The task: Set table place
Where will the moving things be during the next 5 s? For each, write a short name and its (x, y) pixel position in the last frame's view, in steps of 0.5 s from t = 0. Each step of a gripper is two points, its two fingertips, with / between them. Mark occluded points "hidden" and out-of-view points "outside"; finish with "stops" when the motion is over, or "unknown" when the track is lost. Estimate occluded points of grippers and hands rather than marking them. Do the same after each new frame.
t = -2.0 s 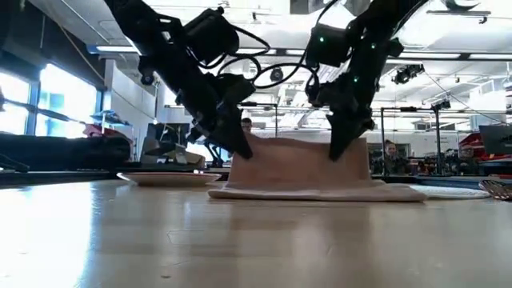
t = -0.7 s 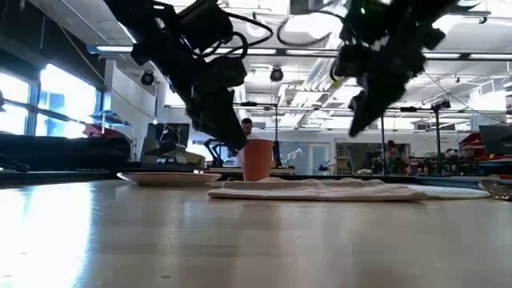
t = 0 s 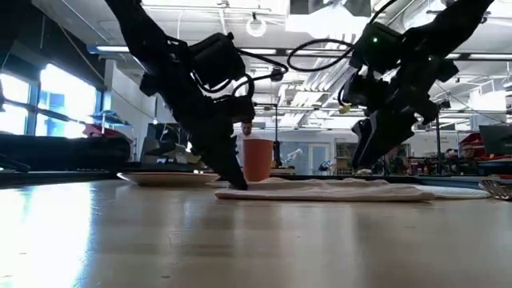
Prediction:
pale pink cloth napkin: (323, 190) (323, 190) (306, 167) (288, 143) (270, 120) (234, 136) (198, 153) (147, 175) (121, 182) (124, 189) (130, 193)
left gripper: (243, 189)/(246, 186) (244, 190)/(247, 187) (233, 153)/(236, 150) (221, 117)/(224, 114) (210, 80)/(213, 77) (163, 101)/(167, 97) (116, 121)/(122, 118) (52, 155)/(59, 152) (11, 162)/(14, 158) outside outside
right gripper: (354, 166)/(360, 169) (361, 183)/(370, 187) (351, 150)/(359, 154) (341, 118)/(347, 121) (331, 85)/(336, 87) (314, 108)/(319, 110) (297, 131)/(302, 133) (296, 158)/(302, 162) (296, 142)/(303, 146) (292, 132)/(298, 136) (288, 131)/(293, 135)

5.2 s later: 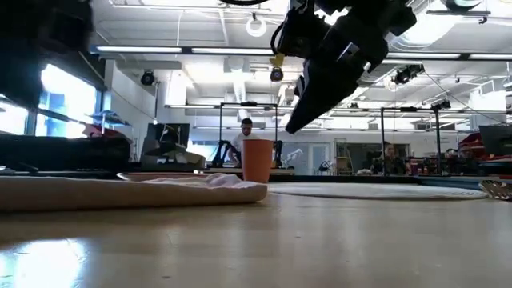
pale pink cloth napkin: (130, 193) (126, 195) (114, 198) (114, 198) (114, 198) (114, 198) (114, 198) (114, 198) (108, 199) (91, 200) (75, 201)
left gripper: outside (0, 176)/(0, 172) outside (82, 126)/(90, 124) (48, 122)/(58, 120) outside outside (0, 164)/(2, 160) outside outside (10, 192)/(21, 190)
right gripper: (286, 130)/(290, 134) (278, 124)/(283, 128) (279, 117)/(284, 121) (282, 81)/(287, 85) (299, 42)/(306, 50) (302, 39)/(308, 46) (301, 43)/(307, 51) (302, 44)/(309, 52) stops

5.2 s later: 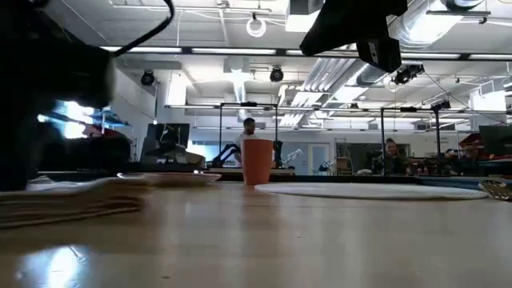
pale pink cloth napkin: (68, 202) (39, 196) (29, 190) (38, 188) stops
metal fork: (498, 190) (498, 190) (498, 190) (498, 190) (498, 190) (498, 190) (498, 190) (481, 180) (462, 164) hidden hidden
round white placemat: (372, 190) (372, 190) (372, 190) (372, 190) (372, 190) (372, 190) (372, 190) (365, 190) (354, 190) stops
left gripper: (10, 192)/(21, 190) (4, 190)/(8, 187) (0, 188)/(0, 186) outside outside outside outside outside outside (182, 52)/(187, 47) (250, 0)/(253, 0)
right gripper: (300, 48)/(306, 56) (299, 52)/(305, 59) (298, 53)/(305, 61) (357, 66)/(364, 71) (454, 104)/(461, 104) (478, 145)/(484, 147) (502, 186)/(507, 189) (503, 189)/(509, 190) (496, 178)/(504, 179) outside outside

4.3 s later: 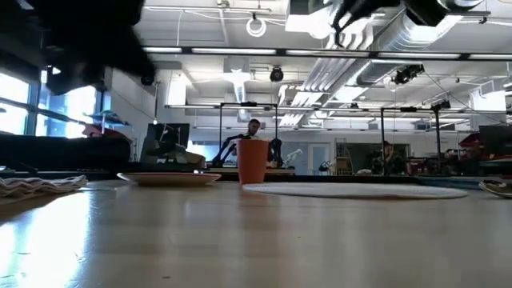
metal fork: hidden hidden hidden hidden hidden hidden hidden (172, 35) (112, 76) (57, 134) (36, 152)
left gripper: (149, 78)/(154, 70) (233, 13)/(236, 12) outside (263, 0)/(264, 0) (264, 0)/(266, 0) outside outside (138, 34)/(139, 26) (68, 65)/(70, 59) (2, 108)/(4, 102) outside

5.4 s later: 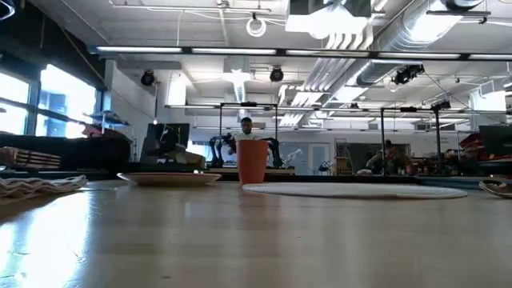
metal fork: (29, 158) (34, 171) (41, 166) (41, 163) (34, 160) (26, 165) (29, 167) (37, 167) (40, 174) stops
left gripper: outside outside outside outside outside outside (0, 144)/(0, 138) (0, 148)/(0, 141) (0, 163)/(0, 158) (0, 145)/(0, 141) (20, 144)/(53, 142)
right gripper: outside outside outside outside outside (298, 3)/(310, 15) (301, 9)/(308, 20) (297, 15)/(303, 26) (292, 14)/(299, 25) (292, 14)/(301, 26) (328, 25)/(330, 32)

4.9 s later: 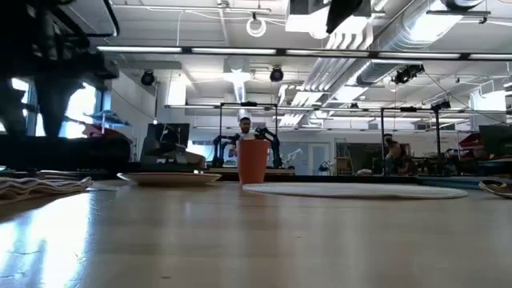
metal fork: (40, 175) (40, 175) (40, 175) (31, 175) (24, 175) (22, 175) (19, 175) stops
left gripper: (19, 139)/(51, 138) (25, 162)/(58, 161) (45, 175)/(68, 175) (38, 177)/(55, 177) (10, 176)/(22, 176) (42, 162)/(53, 162) (14, 187)/(26, 187) (99, 138)/(106, 136) (177, 85)/(182, 79) (147, 57)/(152, 51) (130, 38)/(134, 32)
right gripper: (327, 27)/(330, 34) (329, 16)/(333, 24) (330, 10)/(334, 19) (331, 10)/(336, 19) (330, 8)/(334, 18) (339, 10)/(344, 22) (346, 22)/(347, 40) (331, 60)/(339, 77) (321, 99)/(335, 114) (328, 152)/(336, 159) (326, 186)/(331, 189)

